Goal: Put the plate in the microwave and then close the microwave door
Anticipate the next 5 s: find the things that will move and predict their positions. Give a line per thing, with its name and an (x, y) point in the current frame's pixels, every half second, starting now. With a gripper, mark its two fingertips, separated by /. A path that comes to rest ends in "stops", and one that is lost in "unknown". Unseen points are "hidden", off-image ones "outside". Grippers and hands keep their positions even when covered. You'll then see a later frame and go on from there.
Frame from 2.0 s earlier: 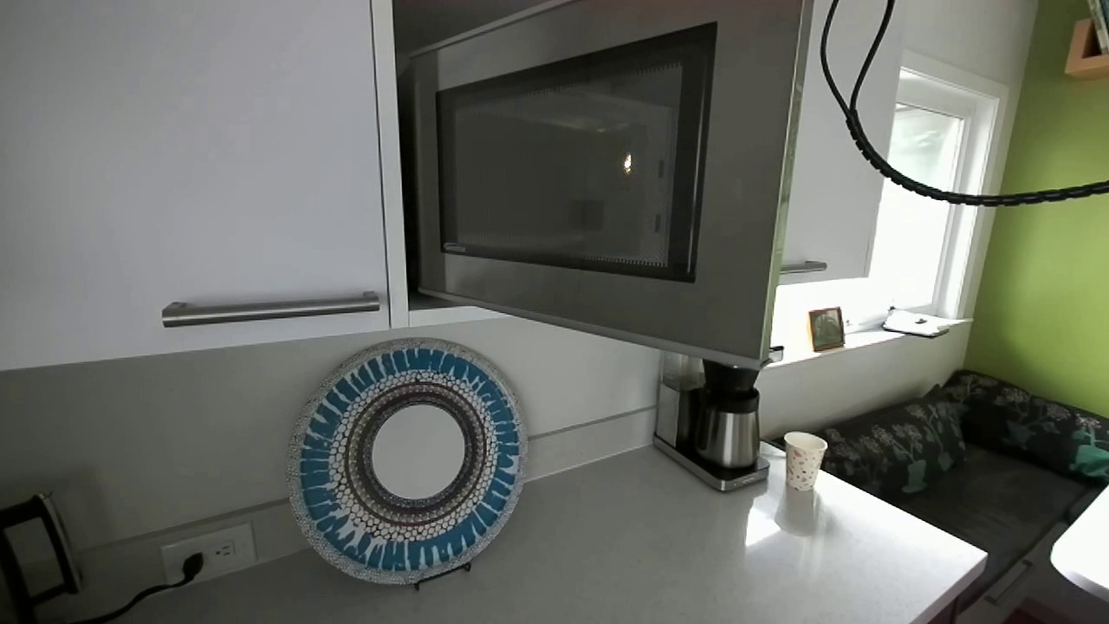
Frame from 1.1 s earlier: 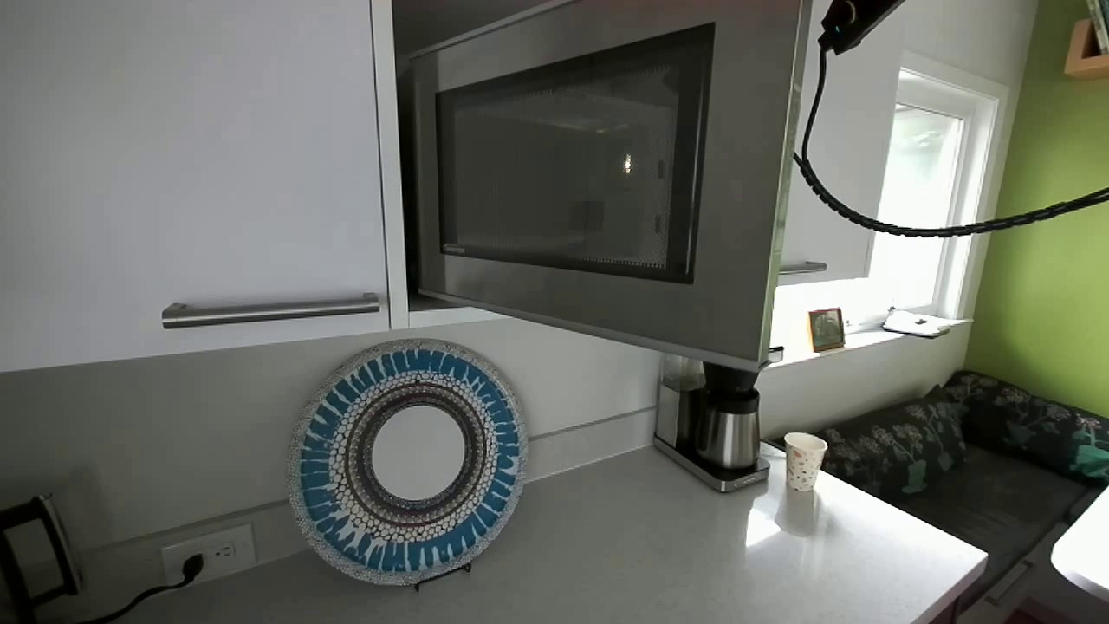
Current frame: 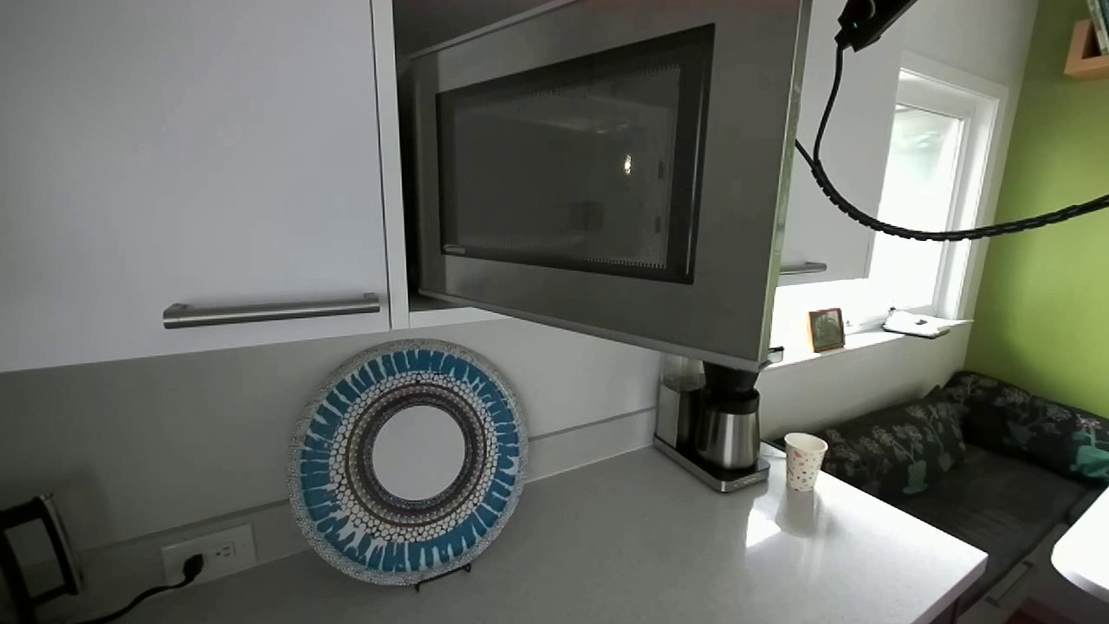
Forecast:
gripper: (687, 91)/(703, 42) (691, 96)/(708, 50) (780, 89)/(836, 50) (820, 61)/(899, 11) (793, 75)/(845, 28) (773, 77)/(794, 46) (800, 75)/(798, 76) (827, 73)/(811, 98) (818, 81)/(798, 119) (809, 86)/(788, 125) (755, 54)/(727, 100)

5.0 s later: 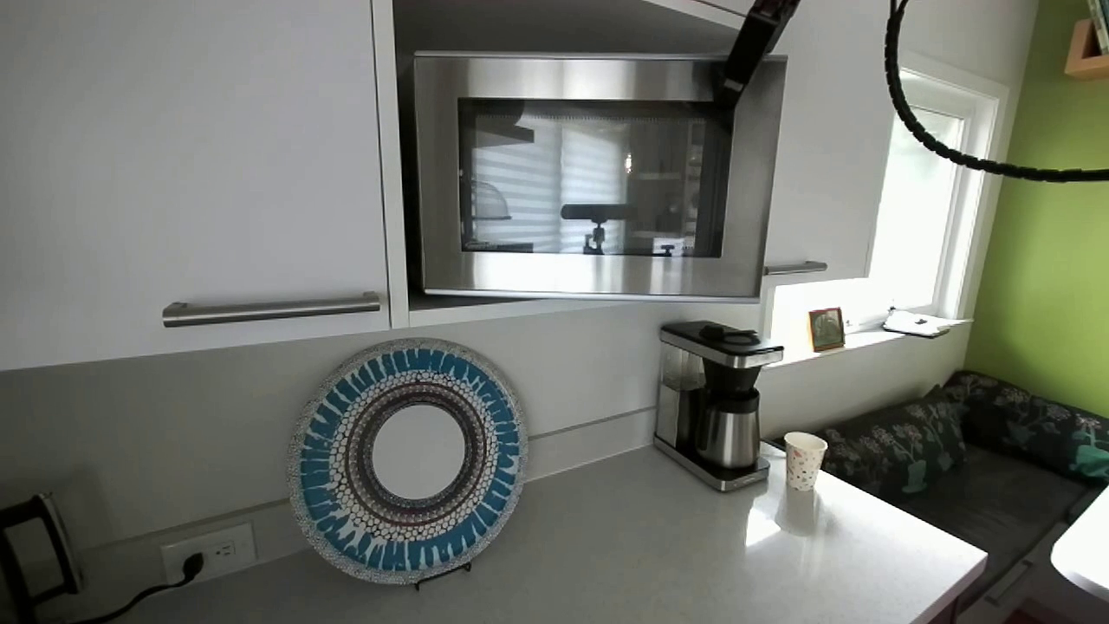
stainless steel microwave door: (593, 177) (586, 177) (583, 177) (581, 177) (575, 177) (567, 175) (561, 175) stops
gripper: (755, 54)/(727, 100) (741, 49)/(710, 102) (778, 45)/(752, 91) (749, 96)/(743, 107) (705, 133)/(704, 133) (686, 149)/(686, 149) (681, 152)/(680, 153) (678, 154)/(678, 154) (674, 155)/(674, 155) (671, 156)/(670, 158) (691, 140)/(676, 167)

